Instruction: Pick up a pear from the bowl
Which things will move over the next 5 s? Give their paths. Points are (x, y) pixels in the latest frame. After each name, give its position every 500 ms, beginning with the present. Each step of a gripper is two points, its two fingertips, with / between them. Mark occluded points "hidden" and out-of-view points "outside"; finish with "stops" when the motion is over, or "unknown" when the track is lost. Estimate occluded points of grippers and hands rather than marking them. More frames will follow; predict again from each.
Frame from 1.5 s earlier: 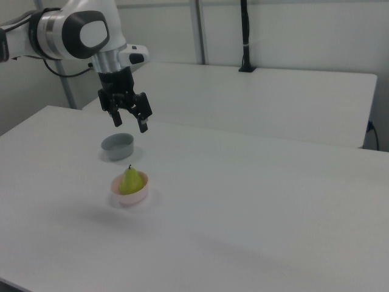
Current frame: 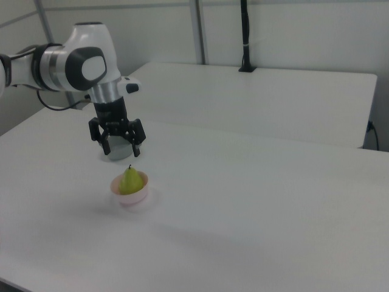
green pear: (131, 183) (131, 183) (131, 183) (131, 183) (131, 182) (126, 165) (151, 168) (178, 172) (196, 177) (197, 183) (197, 187)
gripper: (137, 155)/(110, 153) (138, 174)/(112, 174) (141, 181)/(116, 183) (141, 183)/(120, 185) (140, 183)/(121, 184) (135, 166)/(116, 167) (142, 138)/(122, 138) (189, 159)/(169, 157) (209, 180)/(190, 177) (213, 182)/(189, 178) (209, 166)/(184, 162)

